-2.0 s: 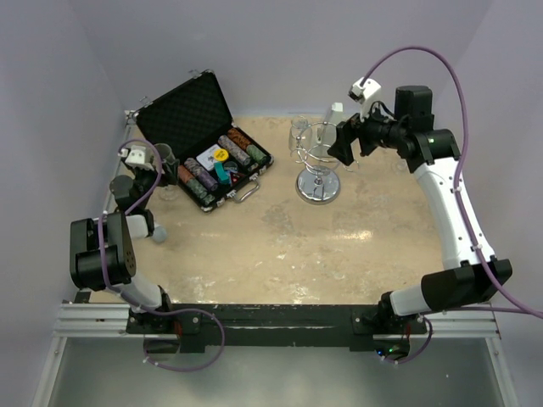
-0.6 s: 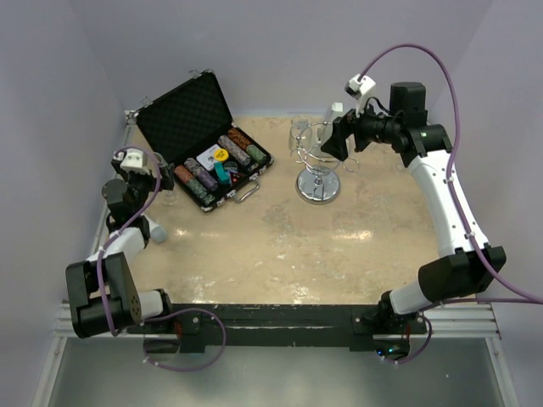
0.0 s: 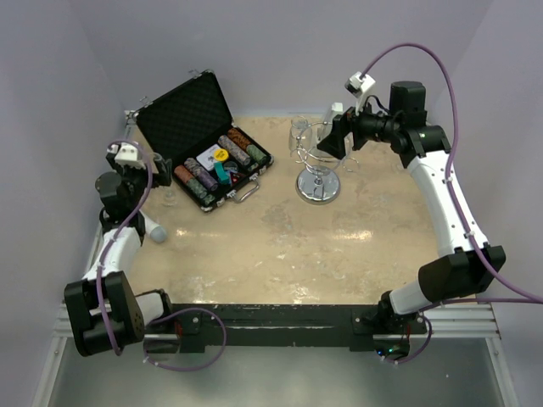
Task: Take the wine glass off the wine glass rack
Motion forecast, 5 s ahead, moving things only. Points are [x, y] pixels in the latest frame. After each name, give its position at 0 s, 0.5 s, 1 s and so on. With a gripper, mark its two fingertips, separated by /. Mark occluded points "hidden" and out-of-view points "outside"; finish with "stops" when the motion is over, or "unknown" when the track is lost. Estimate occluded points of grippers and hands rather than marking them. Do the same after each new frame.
clear stemmed glass: [300, 136] [300, 136] [300, 136] [300, 136] [300, 136] [299, 135] [297, 134] [295, 131] [290, 124] [281, 127] [273, 139]
robot's left gripper: [139, 157]/[169, 160] [131, 122]/[163, 129] [208, 113]/[227, 138] [255, 133]/[267, 153] [279, 127]/[290, 146] [296, 124]/[305, 143] [298, 128]/[305, 144] [293, 126]/[301, 143] [289, 115]/[299, 130] [279, 118]/[290, 132] [263, 121]/[275, 133]
robot's right gripper: [318, 145]/[337, 127] [321, 136]/[342, 117] [341, 121]/[365, 107] [349, 122]/[375, 110] [350, 127]/[378, 113] [351, 130]/[379, 116] [351, 129]/[379, 115] [351, 128]/[379, 115] [351, 128]/[379, 114] [349, 124]/[377, 111] [350, 124]/[379, 103]

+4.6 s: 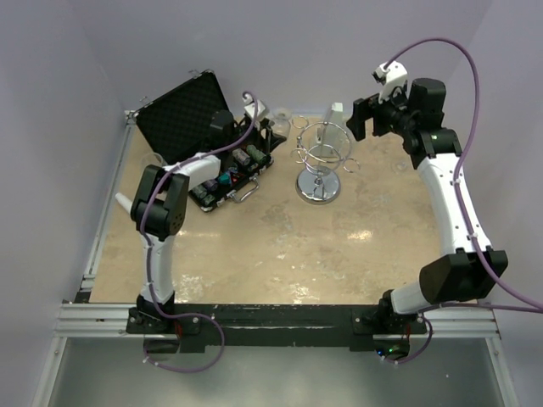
clear stemmed glass: [278, 127] [271, 143] [260, 171] [255, 190] [253, 199] [253, 202] [253, 202] [255, 204] [248, 207] [216, 202] [185, 206]
robot's left gripper: [274, 123]/[286, 137] [264, 125]/[274, 137] [259, 171]/[264, 174] [255, 198]/[258, 190] [254, 209]/[257, 198] [254, 210]/[258, 198] [254, 210]/[258, 198] [253, 207]/[259, 191] [239, 170]/[248, 162] [154, 98]/[169, 100] [122, 91]/[148, 99]
robot's right gripper: [348, 123]/[376, 109] [343, 124]/[374, 97] [302, 163]/[312, 126] [285, 216]/[271, 192] [274, 227]/[253, 212] [263, 225]/[242, 213] [257, 220]/[242, 212] [258, 221]/[244, 210] [258, 227]/[249, 207] [213, 211]/[215, 185] [176, 215]/[183, 193]

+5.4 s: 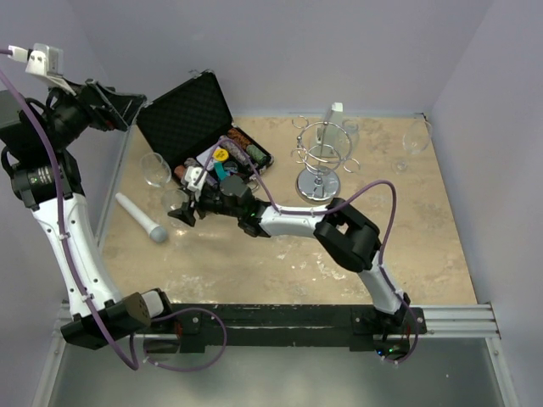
robot's left gripper: [114, 88]/[143, 94] [108, 85]/[139, 91] [109, 87]/[140, 93] [110, 88]/[140, 93] [111, 88]/[141, 94] [115, 90]/[143, 95] [155, 92]/[178, 101] [227, 105]/[245, 121] [248, 119]/[262, 130] [256, 115]/[273, 129] [250, 115]/[266, 137]
robot's right gripper: [169, 212]/[177, 191] [169, 211]/[178, 192] [168, 207]/[178, 189] [167, 205]/[176, 186] [166, 208]/[178, 184] [163, 200]/[177, 172] [181, 170]/[200, 135] [285, 116]/[318, 87] [348, 117]/[379, 99] [358, 127]/[383, 115] [371, 147]/[395, 130]

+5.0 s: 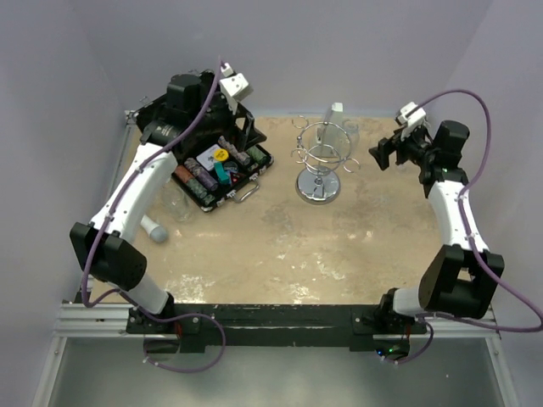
clear stemmed glass: [349, 136] [349, 136] [349, 135] [350, 134] [351, 132] [353, 128] [354, 127] [357, 125] [363, 123] [370, 116] [373, 108]
robot's left gripper: [250, 114]/[266, 136] [245, 122]/[259, 147] [240, 122]/[255, 147] [238, 122]/[253, 147] [238, 123]/[253, 148] [238, 125]/[253, 150] [238, 125]/[253, 150] [238, 127]/[253, 152] [239, 126]/[254, 151] [238, 120]/[254, 146] [249, 108]/[267, 143]
robot's right gripper: [369, 149]/[393, 132] [356, 165]/[370, 145] [346, 149]/[359, 128] [339, 146]/[350, 129] [340, 141]/[351, 127] [342, 136]/[354, 122] [344, 134]/[357, 120] [346, 133]/[361, 121] [354, 132]/[370, 120] [363, 123]/[382, 111] [360, 115]/[376, 103]

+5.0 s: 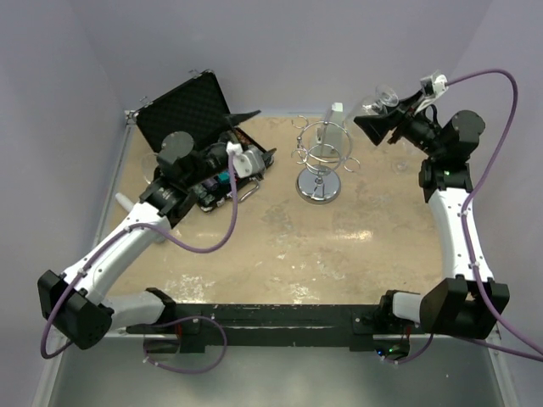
clear stemmed glass: [373, 108] [357, 123] [350, 135] [346, 139] [345, 140] [344, 141] [344, 137] [348, 113] [349, 95] [331, 83] [309, 111]
robot's left gripper: [261, 112]/[276, 147] [312, 155]/[316, 180] [320, 149]/[323, 162] [324, 138]/[329, 150] [327, 142]/[328, 142] [327, 139]/[327, 140] [319, 135]/[319, 136] [330, 108]/[330, 108] [327, 90]/[327, 90] [312, 78]/[312, 78] [293, 100]/[293, 100]
robot's right gripper: [357, 116]/[373, 105] [344, 132]/[352, 126] [339, 140]/[346, 136] [338, 142]/[344, 138] [336, 143]/[343, 142] [336, 141]/[347, 140] [331, 146]/[338, 144] [323, 144]/[329, 141] [324, 148]/[331, 139] [360, 132]/[387, 115] [377, 102]/[410, 89]

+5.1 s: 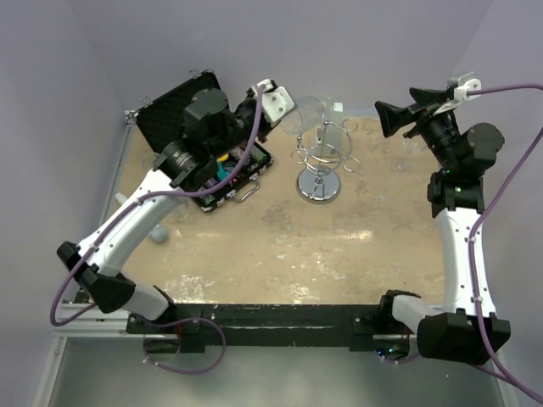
clear stemmed glass: [306, 114] [276, 167] [273, 207] [281, 226] [258, 234] [197, 233] [155, 235] [136, 239] [132, 235] stops
robot's left gripper: [288, 102]/[289, 103] [259, 149]/[259, 149] [258, 191]/[258, 191] [279, 212]/[279, 212] [256, 225]/[256, 226] [189, 221]/[189, 221] [144, 227]/[144, 227] [123, 230]/[123, 231] [121, 225]/[121, 225] [111, 215]/[126, 224] [96, 156]/[125, 172]
robot's right gripper: [378, 101]/[410, 88] [354, 119]/[387, 92] [341, 159]/[368, 124] [343, 141]/[375, 113] [350, 125]/[385, 104] [343, 121]/[376, 102] [336, 116]/[366, 99] [335, 115]/[365, 97] [335, 114]/[365, 97] [334, 115]/[364, 98] [358, 107]/[393, 103]

